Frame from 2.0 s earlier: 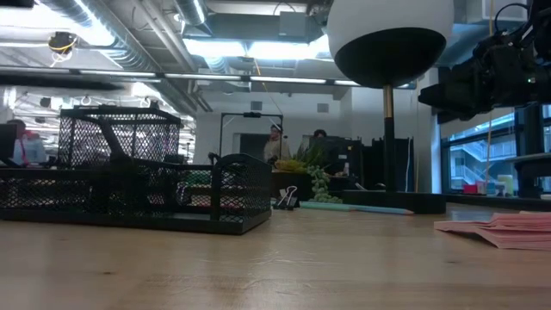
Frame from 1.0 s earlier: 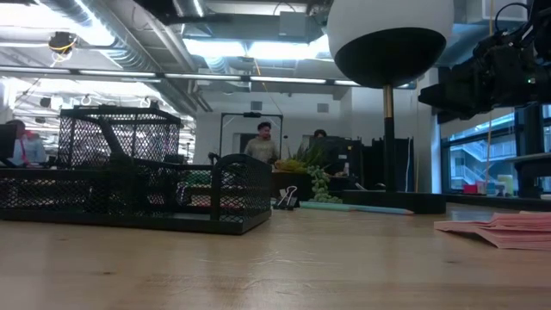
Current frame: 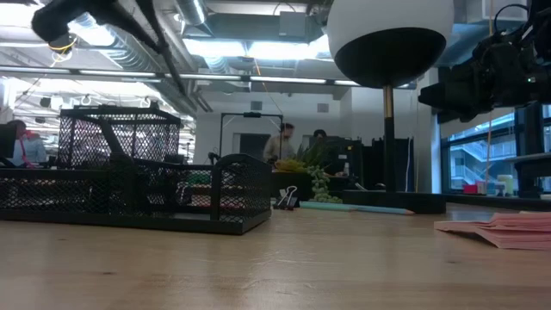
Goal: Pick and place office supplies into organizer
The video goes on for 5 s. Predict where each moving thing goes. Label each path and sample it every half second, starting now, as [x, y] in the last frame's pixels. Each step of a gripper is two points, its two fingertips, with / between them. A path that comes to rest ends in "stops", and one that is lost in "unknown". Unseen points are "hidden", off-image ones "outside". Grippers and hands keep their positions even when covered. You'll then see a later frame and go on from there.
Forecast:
black pen: [164, 47] [139, 57] [138, 85] [133, 122] [124, 135] [119, 144] [114, 152] stops
robot's left gripper: [163, 48]/[160, 50] [139, 55]/[136, 58] [137, 71]/[134, 73] [141, 81]/[137, 83] [142, 94]/[139, 96] [142, 96]/[135, 101] [153, 78]/[145, 86] [150, 41]/[147, 46] [178, 49]/[176, 57] [207, 85]/[204, 89] [223, 117]/[220, 116]

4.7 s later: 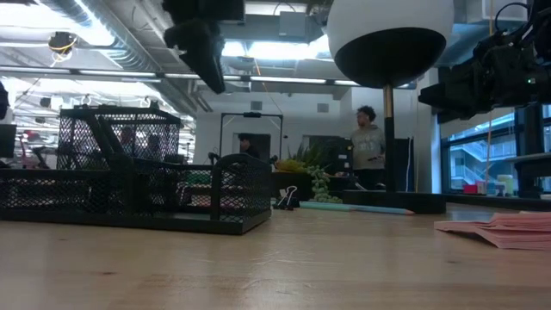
black binder clip: [182, 195] [182, 195] [182, 195] [182, 195] [182, 195] [182, 195] [182, 195] [181, 195] [181, 195] [189, 168] [194, 84]
robot's left gripper: [223, 92]/[220, 93] [210, 141]/[205, 139] [201, 167]/[197, 168] [198, 167]/[194, 163] [196, 179]/[190, 177] [187, 183]/[181, 181] [175, 196]/[168, 194] [180, 197]/[176, 196] [181, 196]/[179, 196] [186, 169]/[186, 169] [192, 75]/[192, 75]

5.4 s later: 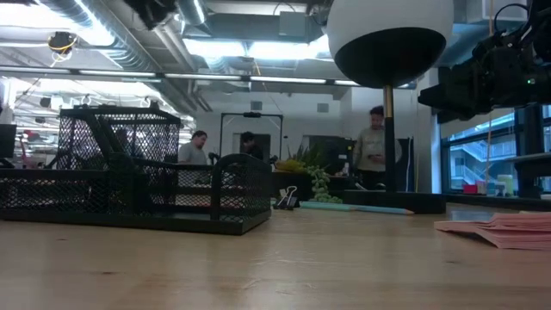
black binder clip: [156, 12] [109, 95] [93, 149] [98, 151] [107, 156] [93, 199] stops
robot's left gripper: [142, 11]/[141, 10] [91, 95]/[91, 95] [68, 150]/[68, 150] [74, 149]/[73, 149] [90, 146]/[90, 147] [96, 145]/[83, 148] [117, 98]/[105, 99] [226, 77]/[221, 79] [291, 92]/[283, 86] [298, 152]/[295, 149] [300, 161]/[300, 158]

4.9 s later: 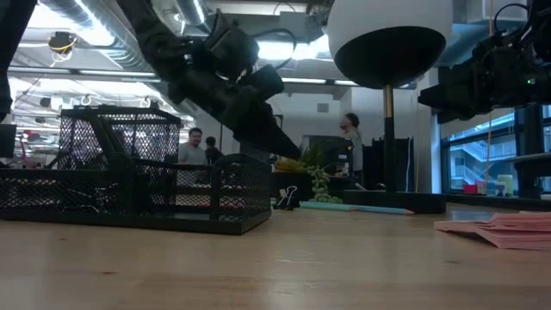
black binder clip: [287, 199] [287, 199] [286, 199] [284, 196] [282, 192] [222, 157] [161, 123] [100, 88] [72, 153] [69, 165] [65, 176]
mint green pen: [328, 206] [328, 206] [327, 206] [326, 206] [324, 206] [320, 206] [316, 205] stops
robot's left gripper: [300, 157]/[300, 154] [303, 191]/[304, 189] [301, 197]/[301, 195] [303, 193]/[303, 193] [302, 186]/[302, 186] [281, 66]/[281, 66] [207, 32]/[207, 32] [124, 84]/[124, 84] [95, 149]/[95, 149] [90, 165]/[90, 165] [108, 158]/[99, 158]

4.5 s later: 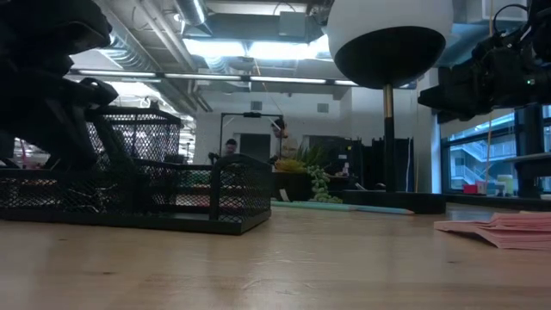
black pen: [116, 152] [120, 153] stops
black binder clip: [69, 165] [65, 176] [61, 186] [59, 195] [59, 195] [59, 195] [59, 195] [59, 195] [57, 195] stops
robot's left gripper: [90, 165]/[90, 165] [108, 158]/[99, 158] [169, 65]/[159, 61] [230, 52]/[224, 48] [240, 107]/[238, 103] [243, 112]/[240, 109] [238, 134]/[237, 129] [235, 164]/[231, 162] [237, 171]/[230, 169] [231, 194]/[224, 196] [226, 209]/[219, 211]

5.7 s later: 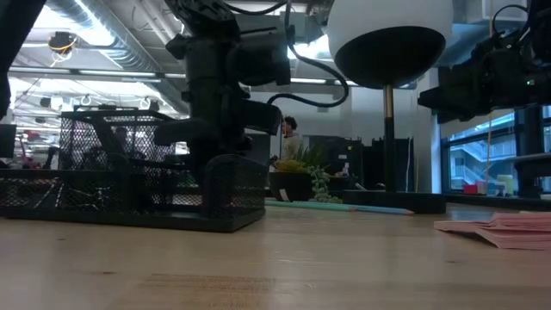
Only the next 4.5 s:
black pen: [121, 153] [121, 153] [121, 153] [121, 153] [121, 153] [121, 153] [121, 153] [139, 158] [151, 159] [158, 158]
black binder clip: [88, 200] [86, 200] [86, 200] [86, 200] [86, 200] [87, 200] [87, 200] [114, 197] [130, 197] [138, 198]
black binder clip: [52, 195] [50, 195] [50, 195] [50, 195] [50, 195] [50, 195] [51, 195] [81, 192] [95, 192] [97, 193]
pink eraser: [226, 203] [228, 201] [212, 164] [196, 127] [167, 115] [119, 141] [71, 167] [108, 177] [119, 185] [114, 190]
black mesh desk organizer: [132, 177] [130, 177] [130, 177] [130, 177] [130, 177] [130, 177] [131, 177] [153, 177] [167, 178] [175, 178]
robot's left gripper: [226, 209]/[221, 212] [236, 201]/[233, 202] [235, 151]/[231, 151] [216, 115]/[211, 113] [161, 114]/[153, 111] [134, 128]/[126, 127] [84, 168]/[75, 169] [123, 176]/[115, 179] [132, 179]/[131, 181] [128, 177]/[125, 176]

